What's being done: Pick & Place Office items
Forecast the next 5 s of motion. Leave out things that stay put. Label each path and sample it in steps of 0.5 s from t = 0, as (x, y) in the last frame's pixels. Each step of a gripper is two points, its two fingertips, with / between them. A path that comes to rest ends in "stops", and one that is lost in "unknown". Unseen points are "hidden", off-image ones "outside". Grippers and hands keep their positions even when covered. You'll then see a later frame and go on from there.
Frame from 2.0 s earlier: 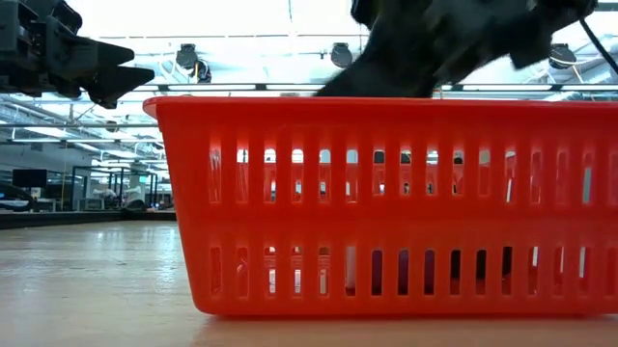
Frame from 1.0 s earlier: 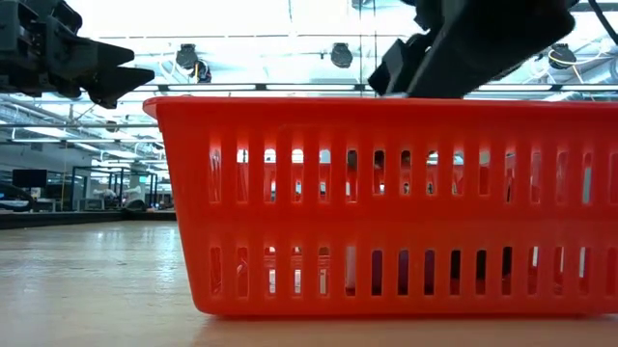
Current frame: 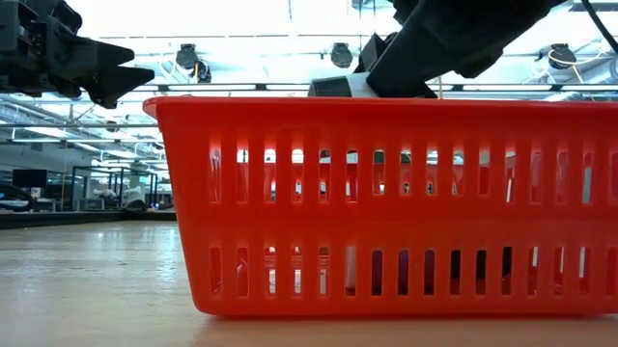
white item with black cap: (353, 94) (301, 255) (297, 266) stops
robot's left gripper: (155, 75)/(135, 57) (155, 75)/(135, 57) (155, 75)/(135, 57) (155, 75)/(135, 57) (155, 75)/(135, 58) (155, 67)/(135, 47) (157, 70)/(140, 36) (169, 94)/(160, 63) (176, 108)/(170, 77) (181, 112)/(179, 82) (212, 124)/(216, 98)
robot's right gripper: (360, 72)/(338, 108) (367, 98)/(344, 130) outside/(342, 40) outside/(382, 14) (411, 27)/(392, 54) (454, 20)/(439, 47) (492, 40)/(474, 63) (504, 55)/(485, 75) (515, 57)/(495, 76) (510, 75)/(495, 92) (501, 74)/(489, 90)

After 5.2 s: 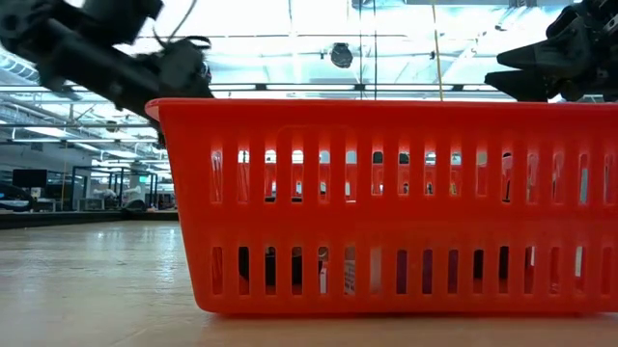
robot's left gripper: (237, 144)/(247, 130) (287, 189)/(300, 195) (288, 210)/(304, 216) (290, 215)/(305, 218) (290, 216)/(305, 219) (291, 217)/(305, 219) (290, 217)/(306, 218) (293, 216)/(308, 216) stops

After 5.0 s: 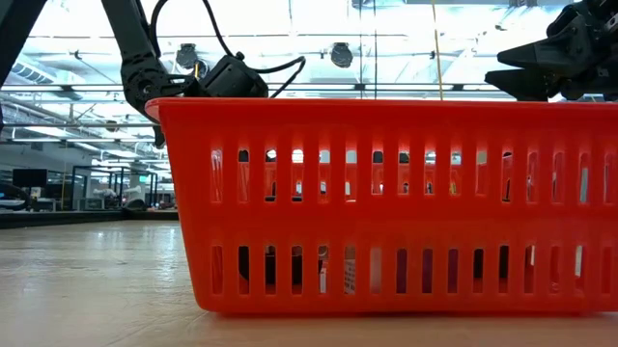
robot's left gripper: (295, 214)/(309, 216) (295, 226)/(309, 229) (294, 221)/(307, 225) (293, 210)/(307, 212) (291, 214)/(305, 215) (292, 214)/(305, 216) (290, 220)/(304, 222) (292, 220)/(302, 222) (298, 212)/(304, 212) (311, 140)/(316, 135) (318, 75)/(319, 62)

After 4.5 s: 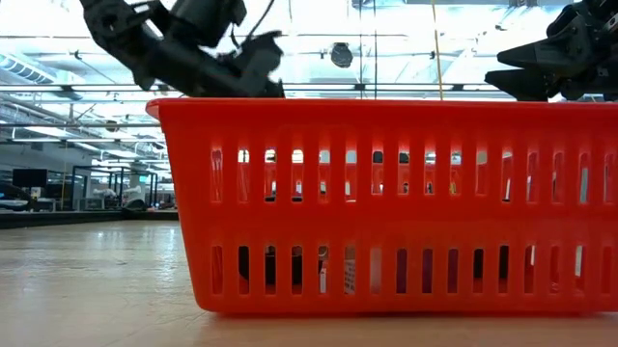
red plastic basket: (398, 206) (398, 206) (398, 206) (398, 203) (401, 186) (400, 178) (399, 171) (393, 206) stops
white item with black cap: (297, 268) (297, 268) (297, 268) (297, 265) (297, 249) (294, 240) (290, 231) (286, 266) stops
small translucent blue case: hidden (311, 53) (311, 13) (351, 20) (366, 109) (367, 144) (357, 135) hidden hidden hidden hidden
robot's left gripper: (311, 140)/(316, 135) (318, 75)/(319, 62) (309, 7)/outside (359, 43)/(357, 15) (378, 141)/(377, 119) (375, 166)/(375, 144) (374, 171)/(375, 136) (388, 140)/(391, 91) (372, 17)/outside (343, 52)/(357, 27) (336, 161)/(357, 154)

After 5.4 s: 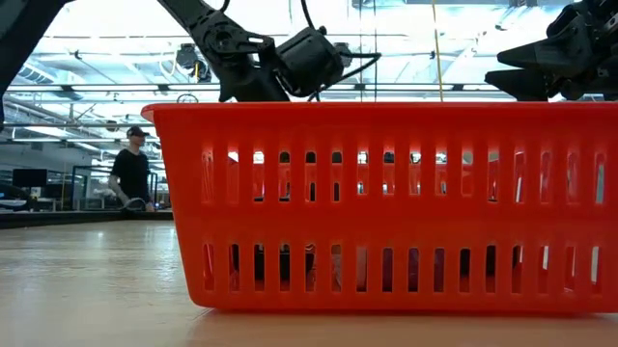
robot's left gripper: (328, 201)/(347, 203) (288, 215)/(308, 219) (271, 203)/(286, 209) (242, 181)/(230, 191) (260, 198)/(242, 207) (264, 207)/(250, 213) (256, 208)/(237, 217) (252, 229)/(239, 234) (246, 233)/(246, 236) (246, 235)/(261, 232) (250, 233)/(248, 236)

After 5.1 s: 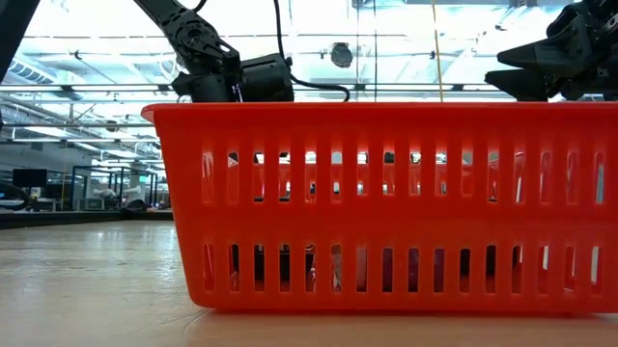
robot's left gripper: (247, 233)/(245, 237) (232, 236)/(231, 239) (229, 232)/(227, 234) (229, 231)/(226, 234) (233, 230)/(230, 234) (235, 230)/(232, 233) (235, 230)/(234, 232) (239, 229)/(238, 232) (241, 229)/(239, 232) (246, 225)/(245, 229) (249, 179)/(247, 179)

